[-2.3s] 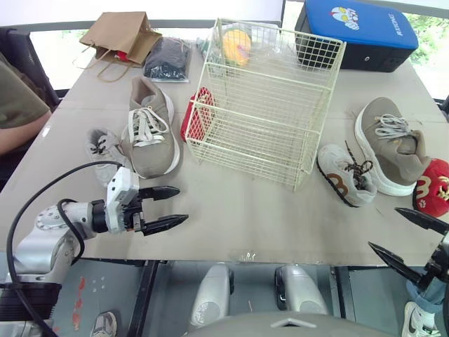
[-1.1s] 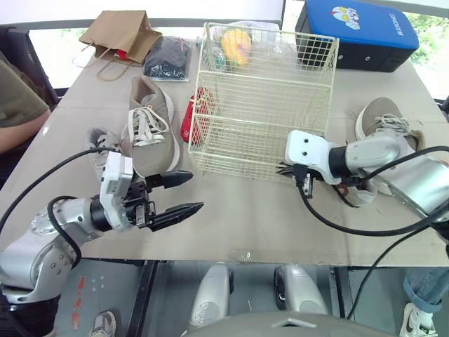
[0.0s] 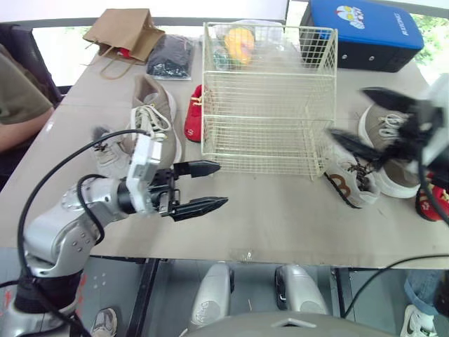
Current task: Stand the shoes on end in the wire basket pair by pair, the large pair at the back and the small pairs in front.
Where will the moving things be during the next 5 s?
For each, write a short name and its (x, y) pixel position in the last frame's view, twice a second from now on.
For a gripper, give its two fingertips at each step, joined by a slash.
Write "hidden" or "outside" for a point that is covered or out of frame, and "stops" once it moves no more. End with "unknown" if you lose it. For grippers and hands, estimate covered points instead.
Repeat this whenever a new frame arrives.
large taupe sneaker: (390, 146) (390, 146) (389, 145) (386, 132) (395, 78) (312, 121) (279, 148) (316, 95) (298, 44) (292, 45) (297, 48)
left gripper: (220, 166)/(228, 199) (245, 148)/(253, 183) (264, 128)/(275, 163) (270, 103)/(283, 136) (268, 57)/(276, 71) (228, 0)/(235, 0) (242, 117)/(247, 145) (272, 87)/(275, 92) (267, 35)/(270, 40) (262, 34)/(265, 39) (265, 39)/(268, 44)
right gripper: (361, 90)/(327, 131) (415, 126)/(380, 146) (413, 152)/(392, 162) (407, 154)/(399, 159) outside (382, 109)/(375, 127) (330, 112)/(326, 129) (403, 34)/(381, 68) (342, 58)/(325, 67) (333, 42)/(311, 46) (317, 36)/(300, 39)

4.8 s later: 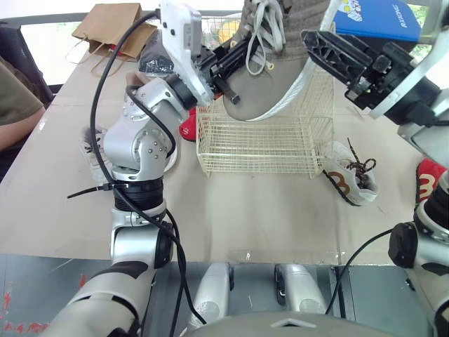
large taupe sneaker: (288, 46) (312, 53) (305, 56) (325, 10) (308, 25) (295, 45) (290, 51) (285, 55) stops
left gripper: (259, 34)/(262, 39) (275, 47)/(278, 53) (269, 55)/(272, 61) (235, 105)/(245, 116) (216, 115)/(228, 128) (204, 107)/(217, 119) (208, 99)/(220, 109) (183, 82)/(193, 91) (127, 63)/(133, 68) (117, 75)/(122, 79) (121, 89)/(126, 94)
right gripper: (327, 32)/(303, 33) (303, 42)/(295, 47) (299, 44)/(293, 51) outside outside (313, 20)/(306, 23) (354, 0)/(342, 0) (379, 0)/(356, 0) (379, 0)/(342, 0) outside outside

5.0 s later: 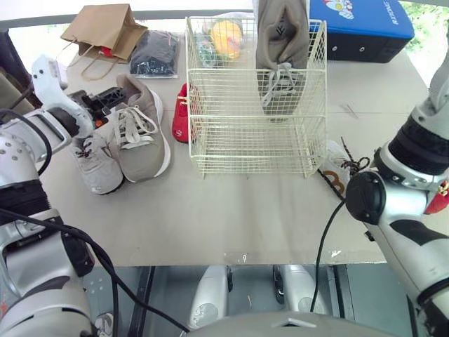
large taupe sneaker: (285, 55) (285, 55) (287, 56) (293, 57) stops
large taupe sneaker: (143, 128) (144, 127) (147, 127) (152, 127) (170, 96) (197, 39) (173, 17) (153, 51) (152, 94) (142, 112) (139, 112)
left gripper: (122, 89)/(126, 94) (127, 107)/(132, 110) (144, 127)/(148, 130) (153, 127)/(158, 130) (173, 78)/(178, 80) (198, 0)/(203, 0) outside (130, 34)/(135, 37) (136, 46)/(142, 50) (136, 83)/(142, 87) (134, 106)/(140, 109)
right gripper: outside (348, 43)/(329, 68) (298, 101)/(281, 155) (306, 114)/(285, 164) (322, 115)/(295, 159) (345, 107)/(309, 144) (345, 106)/(307, 143) (335, 109)/(300, 146) (329, 115)/(297, 153) (322, 119)/(293, 158) (316, 122)/(289, 161)

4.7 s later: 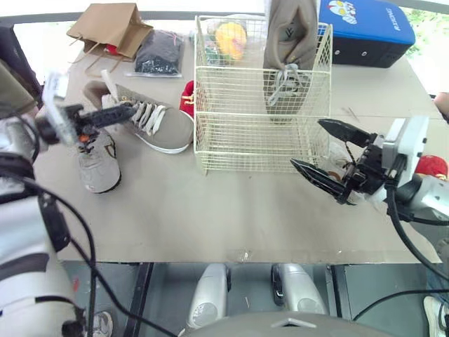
large taupe sneaker: (295, 58) (295, 58) (295, 58) (303, 58) stops
large taupe sneaker: (140, 116) (139, 109) (137, 102) (208, 21) (246, 29) (241, 49) (231, 53) stops
small red shoe: (434, 187) (434, 187) (434, 187) (434, 187) hidden hidden (434, 187) (434, 187) (435, 192) (390, 194) (329, 182)
left gripper: (132, 106)/(137, 110) (137, 105)/(142, 108) (141, 104)/(148, 106) outside (232, 51)/(237, 55) (219, 69)/(231, 78) (262, 128)/(270, 152) (312, 150)/(319, 184) (323, 144)/(335, 178) (326, 148)/(333, 174) (310, 150)/(313, 163)
right gripper: (318, 121)/(290, 160) (315, 123)/(289, 162) (311, 125)/(287, 164) (323, 118)/(294, 155) (346, 116)/(310, 149) (365, 122)/(325, 152) (418, 171)/(384, 185) (448, 198)/(430, 204) (448, 207)/(440, 211) (423, 196)/(422, 208) (373, 158)/(375, 181)

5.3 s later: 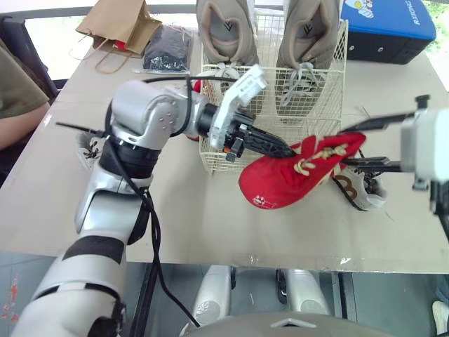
small red shoe: (297, 171) (292, 101) (288, 81) (297, 66) (311, 47) (306, 68) (296, 98) (292, 105) (288, 111) stops
left gripper: (293, 149)/(295, 154) (278, 88)/(281, 93) (273, 72)/(277, 77) (254, 92)/(260, 99) (225, 129)/(233, 141) (191, 121)/(203, 130) (156, 101)/(173, 107) (161, 103)/(172, 107) (165, 105)/(171, 108) (177, 115)/(181, 118) (197, 110)/(200, 113)
right gripper: (340, 131)/(341, 161) (336, 93)/(318, 109) (316, 81)/(293, 90) (324, 67)/(305, 75) (331, 42)/(322, 48) (334, 56)/(318, 71) (336, 79)/(309, 106) (322, 97)/(298, 133) (308, 114)/(286, 159) (291, 120)/(274, 164) (289, 126)/(271, 170)

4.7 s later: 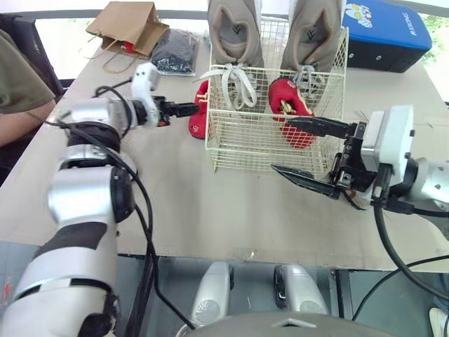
cream wire basket: (269, 97) (269, 97) (269, 97) (269, 97) (269, 97) (269, 97) (269, 97) (270, 97) (272, 100) (275, 102) (280, 114)
large taupe sneaker: (231, 53) (231, 53) (231, 53) (231, 53) (231, 53) (231, 53) (231, 53) (231, 54) (232, 55) (234, 57) (234, 65)
small red shoe: (291, 113) (288, 113) (277, 112) (283, 112) (289, 113) (286, 113) (288, 113) (292, 114) (292, 115) (293, 117) (303, 121)
small red shoe: (200, 111) (199, 110) (154, 114) (160, 126) (166, 138) (174, 41) (204, 21) (239, 52) (241, 75) (242, 97) (257, 120)
small white sneaker: (355, 177) (355, 177) (355, 177) (355, 177) (355, 177) (355, 177) (355, 177) (355, 177) (355, 177) (355, 177) (363, 184)
left gripper: (196, 106)/(199, 109) (198, 112)/(201, 117) (150, 117)/(154, 120) (156, 130)/(160, 132) (163, 142)/(166, 145) (158, 41)/(163, 41) (183, 23)/(189, 27) (218, 60)/(226, 72) (215, 94)/(225, 111) (211, 129)/(224, 151) (236, 153)/(244, 186)
right gripper: (287, 121)/(271, 166) (291, 129)/(272, 173) (286, 130)/(267, 171) (285, 133)/(268, 174) (284, 136)/(269, 178) (301, 131)/(282, 169) (311, 129)/(290, 165) (319, 131)/(297, 166) (334, 137)/(309, 171) (349, 144)/(320, 176) (369, 169)/(339, 186)

